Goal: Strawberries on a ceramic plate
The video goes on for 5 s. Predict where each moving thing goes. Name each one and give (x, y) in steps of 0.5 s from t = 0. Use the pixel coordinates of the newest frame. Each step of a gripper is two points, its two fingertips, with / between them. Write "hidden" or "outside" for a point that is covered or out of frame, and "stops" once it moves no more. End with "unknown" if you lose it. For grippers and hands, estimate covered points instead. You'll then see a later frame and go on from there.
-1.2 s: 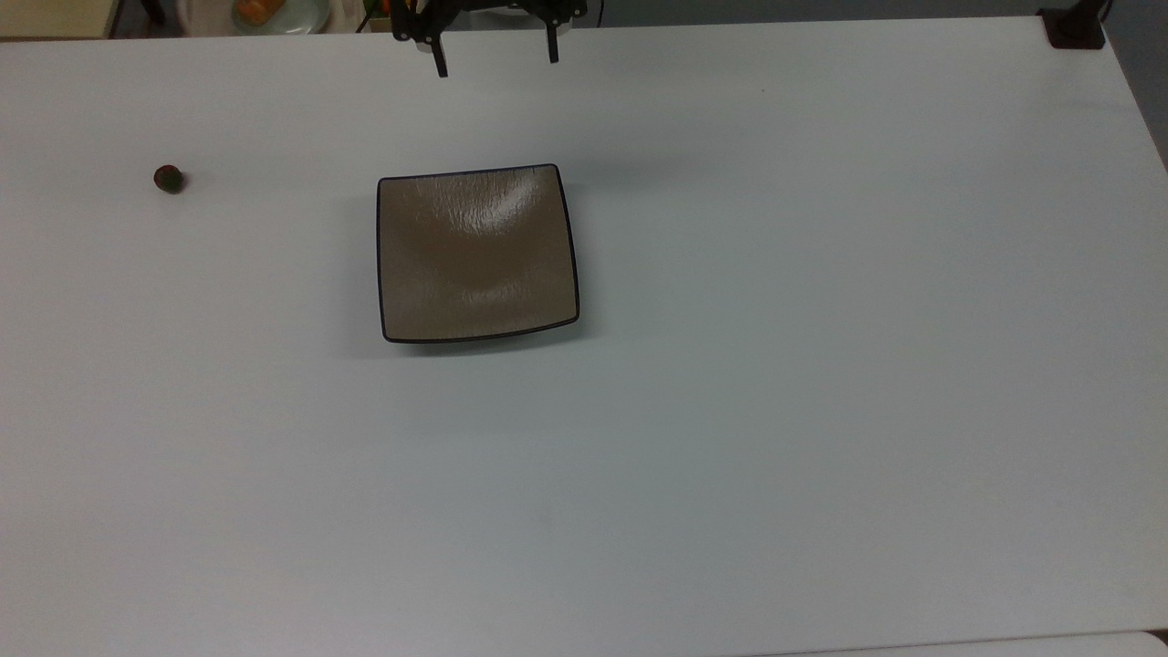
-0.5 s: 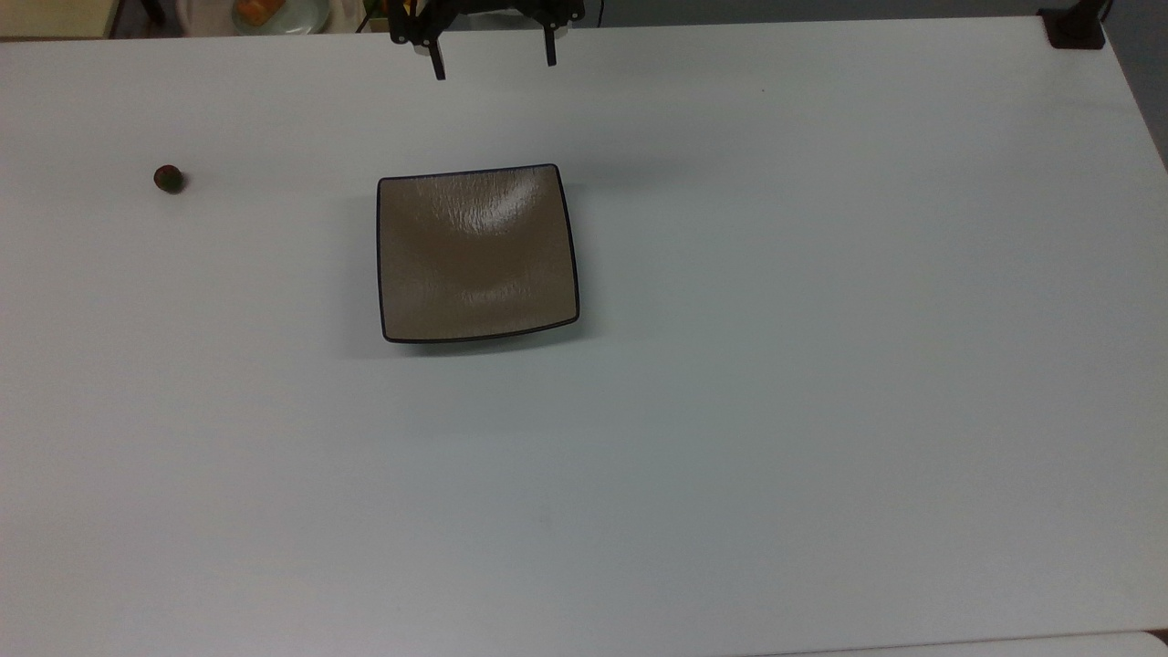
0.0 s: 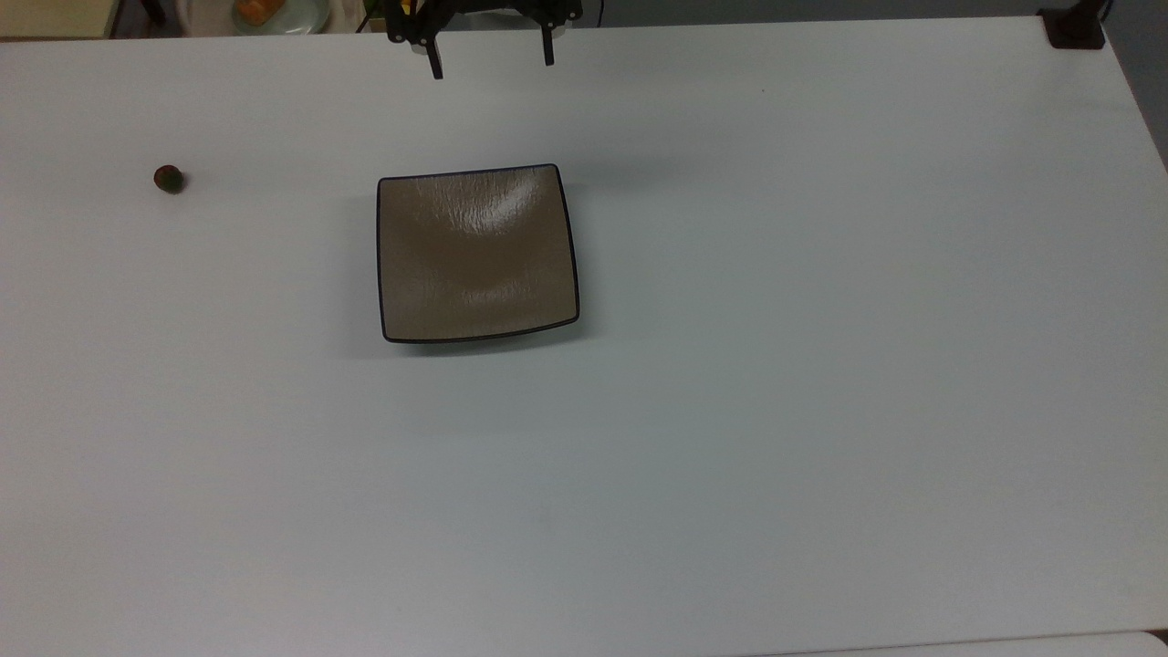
strawberry: (168, 179) (168, 179) (168, 179) (168, 179) (168, 179) (168, 179) (168, 179) (168, 179) (168, 179) (168, 179) (145, 147)
gripper: (442, 70)/(543, 57) (432, 68)/(533, 57) (386, 74)/(485, 59) (265, 80)/(356, 47) (176, 85)/(259, 48) (147, 127)/(224, 90) (127, 163)/(202, 129) (130, 187)/(199, 152) (142, 196)/(194, 169) (157, 191)/(180, 179) (133, 161)/(158, 148)

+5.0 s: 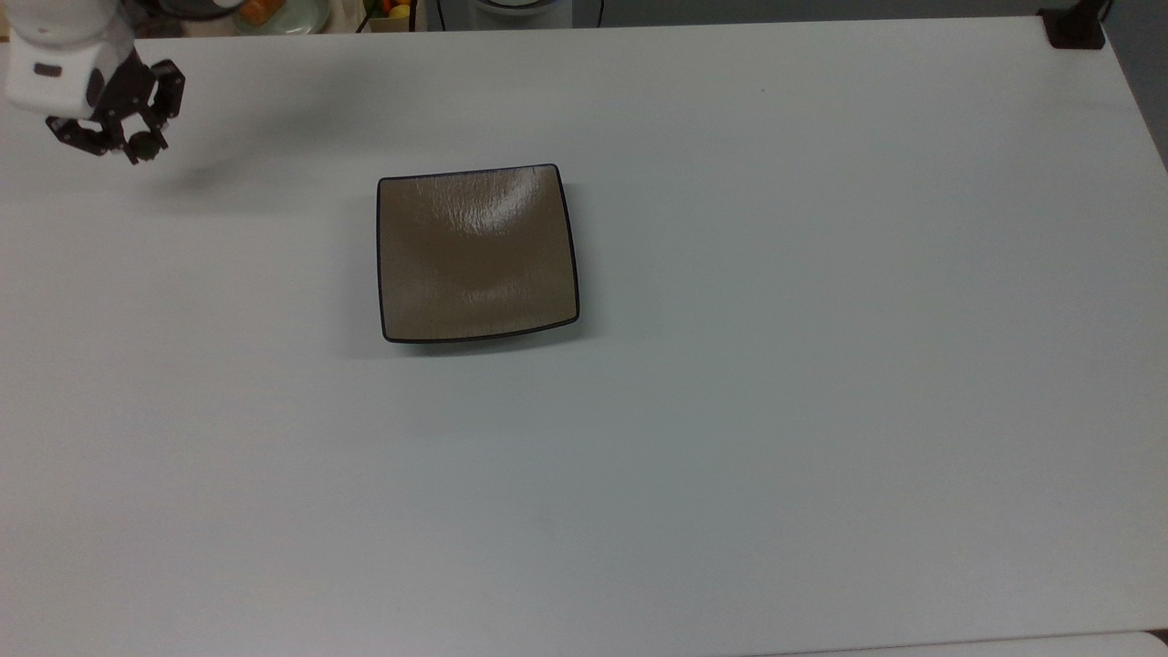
strawberry: (144, 146) (162, 76) (257, 94) (396, 156) (449, 216) (471, 243) (491, 261) stops
gripper: (133, 159)/(158, 147) (151, 91)/(178, 78) (243, 105)/(276, 97) (385, 159)/(417, 154) (436, 224)/(465, 221) (460, 265)/(487, 262) (455, 273)/(512, 266) (436, 256)/(518, 251) (387, 137)/(482, 136) (372, 34)/(474, 35) outside

